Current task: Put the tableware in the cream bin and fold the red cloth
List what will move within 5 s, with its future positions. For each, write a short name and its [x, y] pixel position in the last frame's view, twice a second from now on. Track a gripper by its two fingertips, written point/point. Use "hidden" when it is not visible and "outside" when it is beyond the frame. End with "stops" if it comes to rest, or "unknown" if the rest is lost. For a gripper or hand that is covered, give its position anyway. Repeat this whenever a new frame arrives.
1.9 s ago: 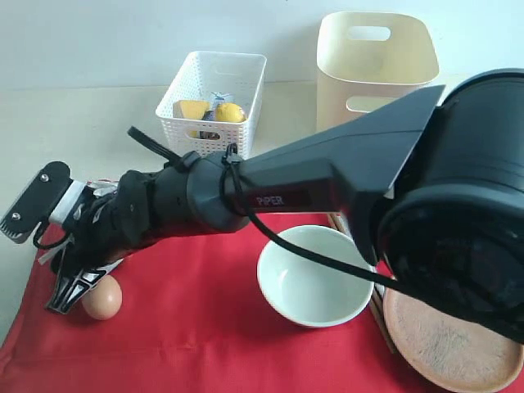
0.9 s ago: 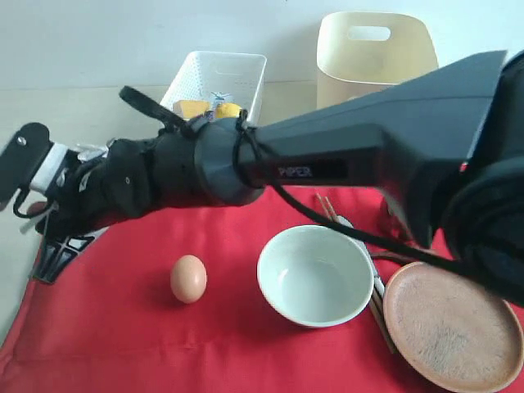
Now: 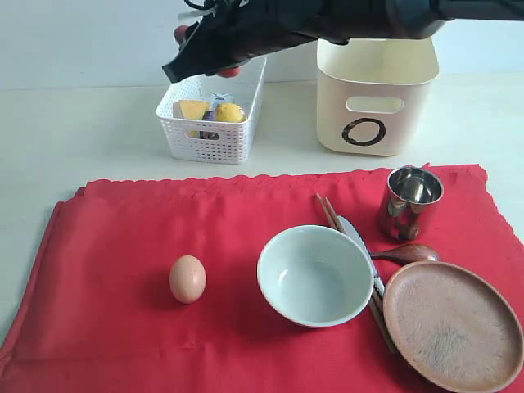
brown egg: [187, 279] [187, 279] [187, 279] [187, 279] [187, 279] [187, 279] [187, 279] [187, 279] [187, 279] [178, 273] [175, 268]
red sausage: [206, 52] [215, 87] [217, 93] hidden [219, 98] [219, 98] [219, 98] hidden [219, 98] stops
robot's right gripper: [184, 56]/[206, 42] [197, 78]/[218, 66] [198, 79]/[229, 64] [192, 90]/[231, 79] [171, 75]/[209, 54] [197, 98]/[233, 71] [216, 112]/[254, 86] [189, 170]/[225, 135] [165, 257]/[197, 215] [173, 287]/[205, 247] [182, 292]/[205, 261]

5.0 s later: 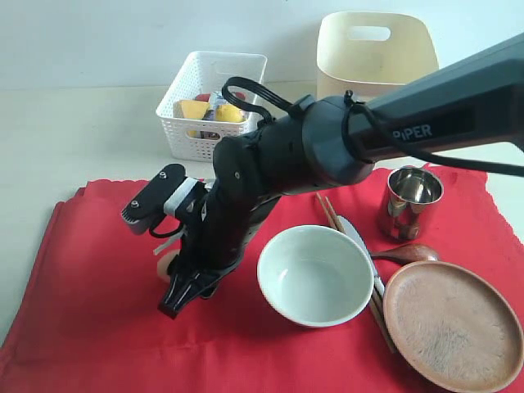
brown egg: [175, 268] [167, 263] [167, 266] hidden [161, 266] hidden hidden hidden hidden hidden hidden
robot's right gripper: [182, 292]/[205, 261] [193, 276]/[194, 275] [156, 249]/[187, 222] [145, 297]/[179, 260] [130, 277]/[168, 241] [142, 285]/[169, 255] [134, 199]/[165, 171] [140, 107]/[174, 84] [184, 71]/[219, 60] [195, 77]/[227, 70] [189, 75]/[237, 65]

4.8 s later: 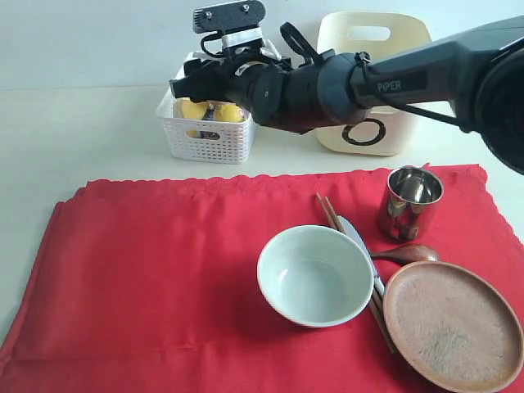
steel cup: [410, 203] [410, 203] [410, 203] [410, 203] [410, 203] [410, 203] [410, 203] [410, 203] [410, 203] [410, 203] [412, 188]
robot's right gripper: [191, 72]/[237, 63] [174, 78]/[220, 55] [201, 65]/[241, 25] [338, 82]/[380, 35] [405, 127]/[449, 86] [428, 169]/[469, 131] [390, 197]/[422, 162] [385, 208]/[425, 172] [390, 221]/[423, 190] [394, 221]/[424, 191] [395, 221]/[424, 191]

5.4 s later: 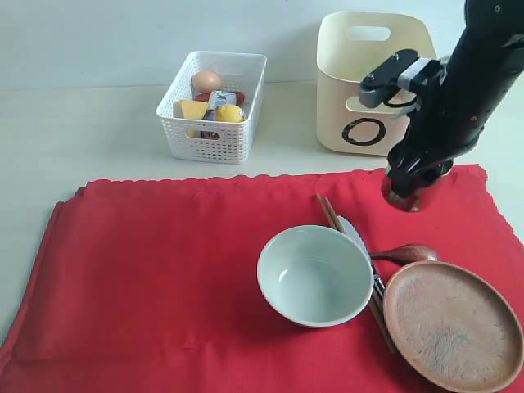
steel cup: [413, 175] [394, 35] [374, 18] [391, 54] [391, 57] [391, 59] [391, 62] [408, 60] [393, 70] [381, 79] [381, 79]
robot's right gripper: [399, 190]/[431, 159] [382, 45]/[431, 15] [360, 29]/[408, 5] [372, 68]/[418, 53] [371, 66]/[417, 51] [369, 75]/[414, 61] [369, 75]/[414, 61] [382, 9]/outside [386, 11]/outside [384, 64]/[449, 41] [328, 169]/[369, 140]

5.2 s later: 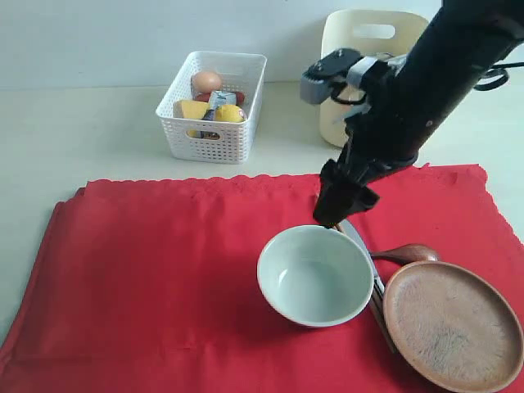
pale green bowl: [315, 276] [315, 276] [315, 278] [315, 284] [310, 278] [314, 220] [341, 97] [381, 14] [373, 32] hidden [381, 108]
robot's right gripper: [320, 219]/[354, 179] [316, 268]/[345, 225] [326, 267]/[340, 248] [331, 258]/[333, 255] [328, 255]/[330, 253] [327, 198]/[329, 196] [371, 73]/[374, 71] [420, 8]/[423, 8] [408, 39]/[411, 39] [397, 42]/[422, 42] [398, 32]/[432, 33]

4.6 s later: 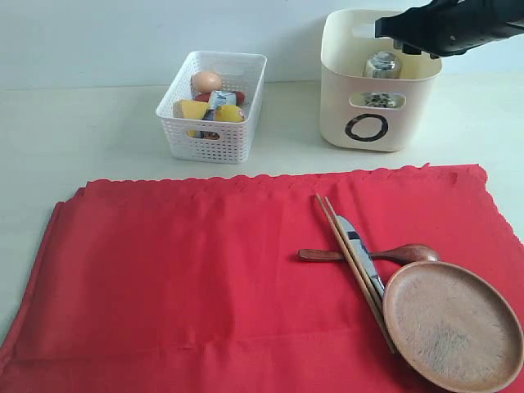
wooden chopsticks: [357, 273] [357, 273] [357, 273] [357, 273] [357, 273] [357, 273] [359, 272] [362, 270] [365, 269] stops
steel table knife: [370, 272] [370, 272] [370, 272] [370, 272] [370, 272] [370, 272] [373, 270] [378, 268] [382, 266] stops
brown wooden plate: [453, 327] [453, 327] [453, 327] [453, 327] [453, 327] [453, 327] [459, 324] [470, 321] [480, 317] stops
robot's right gripper: [395, 42]/[424, 43] [405, 14]/[440, 16] [403, 75]/[438, 69] [336, 145]/[366, 132] [319, 216]/[345, 202] [311, 225]/[336, 210] [312, 227]/[334, 213] [319, 219]/[324, 217] [317, 219]/[326, 214] [305, 225]/[326, 211] [303, 226]/[324, 211]

